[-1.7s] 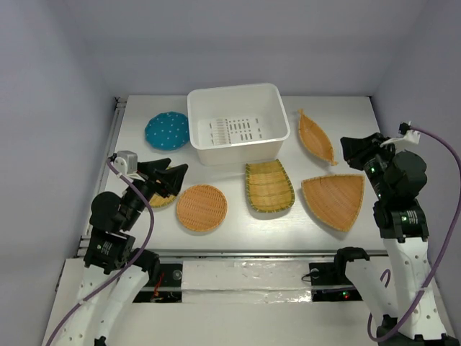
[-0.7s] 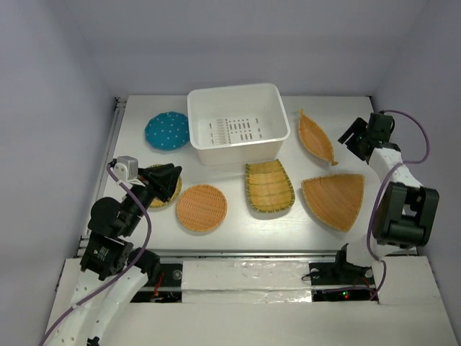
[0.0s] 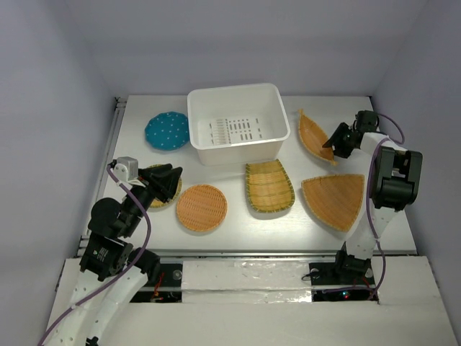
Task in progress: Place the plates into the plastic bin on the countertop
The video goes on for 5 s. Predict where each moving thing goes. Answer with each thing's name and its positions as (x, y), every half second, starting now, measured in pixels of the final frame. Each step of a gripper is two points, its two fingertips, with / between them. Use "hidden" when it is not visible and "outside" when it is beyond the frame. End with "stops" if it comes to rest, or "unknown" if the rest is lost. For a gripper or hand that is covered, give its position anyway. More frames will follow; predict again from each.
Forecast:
leaf-shaped orange woven plate: (316, 138) (313, 136) (312, 135) (317, 120) (305, 81) (254, 95) (236, 120) (237, 133) (239, 137) stops
robot's left gripper: (172, 164)/(181, 166) (171, 164)/(180, 167) (168, 165)/(177, 168) (166, 165)/(176, 168) (168, 164)/(177, 167) (169, 164)/(179, 167) (169, 164)/(179, 166) (170, 164)/(179, 166) (168, 165)/(177, 168) (168, 170)/(177, 174) (168, 171)/(177, 176)
robot's right gripper: (324, 146)/(331, 152) (325, 144)/(329, 148) (326, 150)/(327, 150) (330, 138)/(330, 138) (339, 93)/(339, 94) (265, 100)/(265, 100) (251, 120)/(251, 120) (246, 110)/(257, 114) (322, 121)/(322, 121) (365, 179)/(373, 196) (352, 182)/(361, 200)

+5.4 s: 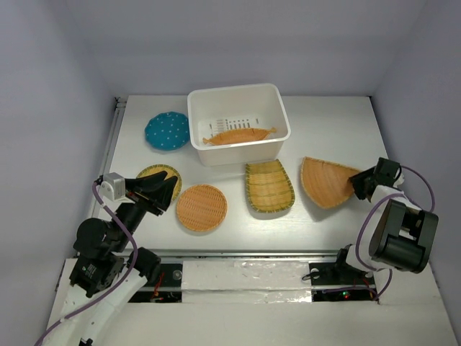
fan-shaped orange woven plate: (328, 181) (327, 153) (305, 106) (247, 102) (235, 122) (233, 126) (230, 127) stops
robot's left gripper: (167, 171)/(176, 175) (169, 169)/(178, 173) (174, 166)/(184, 169) (171, 161)/(174, 162) (165, 160)/(170, 159) (164, 160)/(171, 160) (163, 161)/(173, 162) stops
robot's right gripper: (351, 180)/(355, 188) (362, 174)/(363, 175) (337, 96)/(338, 96) (268, 94)/(269, 95) (256, 109)/(260, 111) (258, 93)/(270, 98) (286, 131)/(286, 131) (277, 169)/(288, 172) (275, 181)/(286, 185) (292, 169)/(302, 174) (285, 186)/(294, 192)

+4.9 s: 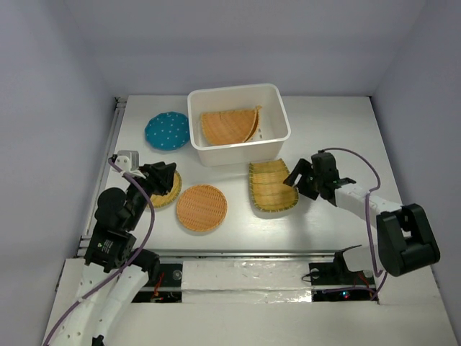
oblong green-rimmed bamboo plate: (273, 186) (275, 189) (273, 161) (247, 104) (234, 118) stops
blue polka-dot plate: (168, 130) (168, 130) (168, 130) (168, 130) (168, 130) (168, 130) (169, 130) (171, 128) (154, 135) (155, 132) (150, 122)
robot's left gripper: (165, 162)/(174, 162) (164, 161)/(174, 162) (165, 161)/(174, 161) (164, 159)/(172, 158) (164, 151)/(174, 146) (143, 140)/(150, 134) (143, 145)/(151, 138) (151, 136)/(153, 135) (136, 147)/(137, 145) (137, 143)/(138, 141) (130, 134)/(131, 132)
robot's right gripper: (285, 182)/(299, 191) (289, 193)/(290, 193) (294, 170)/(294, 170) (263, 98)/(268, 102) (274, 103)/(274, 103) (279, 138)/(279, 138) (280, 142)/(283, 142) stops

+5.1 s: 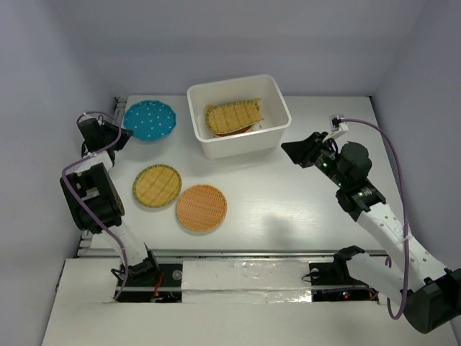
blue polka-dot plate: (149, 120) (143, 89) (203, 81) (237, 108) (239, 113) stops
round orange woven plate: (202, 208) (202, 208) (202, 208) (202, 208) (202, 208) (202, 208) (202, 208) (207, 205) (228, 134) (243, 98) (238, 113)
robot's left gripper: (129, 132)/(130, 130) (121, 106)/(122, 104) (190, 80)/(192, 79) (219, 107)/(221, 106) (210, 90)/(228, 85) (165, 99)/(182, 94) (139, 172)/(154, 159) (137, 193)/(152, 172) (141, 201)/(157, 181) (143, 206)/(156, 186) (145, 210)/(158, 192)
robot's right gripper: (282, 144)/(285, 143) (281, 144)/(284, 144) (286, 145)/(290, 144) (289, 152)/(293, 152) (273, 163)/(273, 163) (228, 192)/(242, 190) (218, 206)/(223, 206) (226, 204)/(226, 204) (257, 133)/(257, 133) (261, 102)/(261, 102) (252, 104)/(266, 110)

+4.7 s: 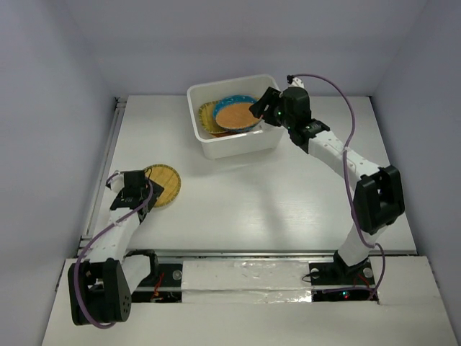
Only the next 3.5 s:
round green-rimmed bamboo plate: (157, 186) (162, 179) (164, 175) (155, 167) (197, 117) (232, 101) (240, 107) (240, 108)
robot's left gripper: (144, 209)/(157, 191) (147, 209)/(158, 193) (153, 189)/(154, 187) (140, 176)/(141, 174) (156, 121)/(157, 120) (216, 101)/(217, 100) (208, 94)/(226, 83) (180, 94)/(204, 90)
robot's right gripper: (251, 108)/(262, 112) (261, 101)/(276, 106) (270, 115)/(283, 118) (279, 128)/(280, 128) (285, 155)/(285, 155) (288, 159)/(288, 159) (288, 160)/(288, 160) (299, 154)/(314, 155)

